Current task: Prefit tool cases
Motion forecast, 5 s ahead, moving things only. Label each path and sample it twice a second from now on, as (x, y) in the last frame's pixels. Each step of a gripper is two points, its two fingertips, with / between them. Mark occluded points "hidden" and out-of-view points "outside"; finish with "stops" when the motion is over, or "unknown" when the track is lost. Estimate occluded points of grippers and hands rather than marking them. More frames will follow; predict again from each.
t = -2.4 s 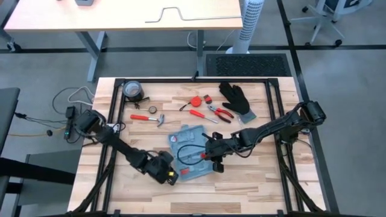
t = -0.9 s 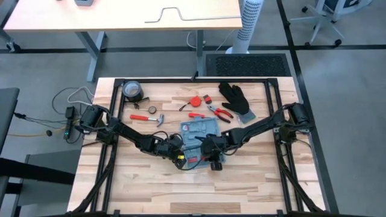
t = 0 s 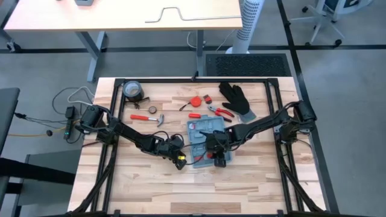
left gripper: (185, 163)/(186, 160) (192, 160)/(193, 158) (199, 158)/(200, 155) (204, 156)/(205, 153) (206, 154)/(208, 152) (205, 154)/(206, 151) (196, 156)/(197, 153) (192, 155)/(193, 152) (192, 160)/(193, 157) (194, 164)/(194, 162) (194, 164)/(194, 162)
right gripper: (209, 157)/(209, 153) (215, 158)/(214, 153) (220, 158)/(220, 153) (222, 157)/(221, 153) (220, 157)/(220, 152) (218, 156)/(218, 152) (214, 156)/(215, 152) (210, 156)/(210, 151) (209, 159)/(209, 154) stops

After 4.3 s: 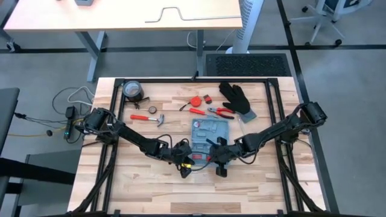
blue plastic tool case: (210, 143) (208, 143) (206, 142) (204, 141) stops
red-handled scraper: (213, 159) (212, 158) (211, 157) (210, 156) (209, 156) (208, 155) stops
right gripper: (209, 161)/(209, 156) (208, 161)/(207, 156) (207, 161)/(206, 155) (205, 160)/(205, 155) (204, 160)/(204, 154) (204, 158)/(203, 153) (203, 156)/(203, 151) (200, 154)/(199, 151) (203, 155)/(202, 150) stops

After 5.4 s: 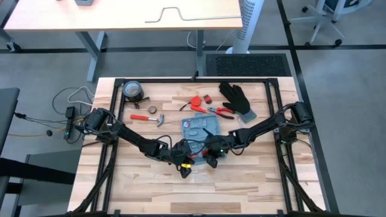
left gripper: (194, 163)/(194, 161) (194, 163)/(195, 161) (196, 163)/(196, 161) (198, 161)/(198, 159) (199, 159)/(200, 157) (201, 156)/(202, 154) (202, 155)/(203, 153) (202, 154)/(202, 152) (201, 153)/(201, 152) (202, 156)/(202, 154) (202, 158)/(203, 156)
right gripper: (203, 157)/(202, 149) (207, 156)/(205, 150) (212, 154)/(211, 150) (215, 154)/(214, 151) stops

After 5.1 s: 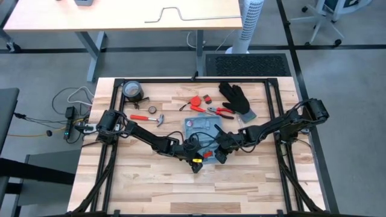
left gripper: (203, 159)/(203, 157) (202, 158)/(203, 156) (201, 157)/(202, 155) (199, 155)/(199, 153) (185, 157)/(186, 155) (180, 160)/(181, 158) (182, 160)/(182, 159) (182, 160)/(182, 159) (182, 161)/(182, 160) (182, 163)/(182, 161) (182, 165)/(182, 163)
right gripper: (215, 154)/(214, 151) (215, 154)/(214, 151) (215, 154)/(215, 151) (215, 154)/(215, 151) (213, 154)/(213, 152) (213, 156)/(212, 154) (213, 158)/(213, 155) (203, 157)/(203, 155) (197, 158)/(196, 156) stops

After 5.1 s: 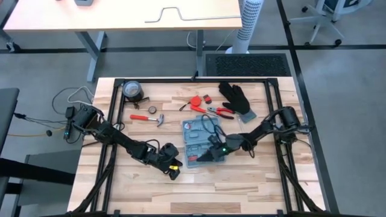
left gripper: (182, 165)/(182, 163) (188, 164)/(188, 162) (194, 162)/(194, 160) (206, 158)/(207, 156) (208, 159)/(209, 157) (208, 156)/(209, 154) (206, 154)/(206, 152) (184, 152)/(185, 150) (178, 149)/(179, 148) (179, 147)/(180, 145) (181, 145)/(181, 143)
right gripper: (197, 161)/(197, 159) (203, 160)/(203, 158) (209, 159)/(209, 156) (210, 159)/(210, 156) (209, 159)/(209, 156) (209, 156)/(208, 153) (210, 151)/(209, 149) (220, 153)/(220, 151) (212, 153)/(211, 150) (210, 147)/(210, 145) (212, 140)/(211, 138)

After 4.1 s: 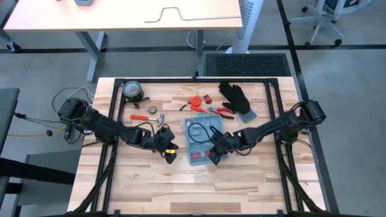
blue plastic tool case: (206, 139) (206, 139) (206, 139) (206, 139) (203, 150) (202, 158) stops
red-handled scraper: (212, 153) (213, 153) (214, 153) (214, 153) (211, 164) (209, 172) stops
left gripper: (178, 149)/(179, 147) (180, 147)/(180, 145) (181, 144)/(182, 142) (183, 143)/(183, 141) (180, 143)/(180, 141) (178, 142)/(178, 141) (181, 135)/(182, 133) (183, 118)/(184, 116) (190, 109)/(192, 106) (195, 110)/(197, 106) (195, 108)/(199, 103)
right gripper: (209, 153)/(209, 150) (211, 146)/(210, 143) (212, 139)/(211, 136) (210, 136)/(210, 134) (205, 144)/(205, 141) (208, 133)/(207, 130) (213, 119)/(213, 117) (214, 110)/(213, 108) stops

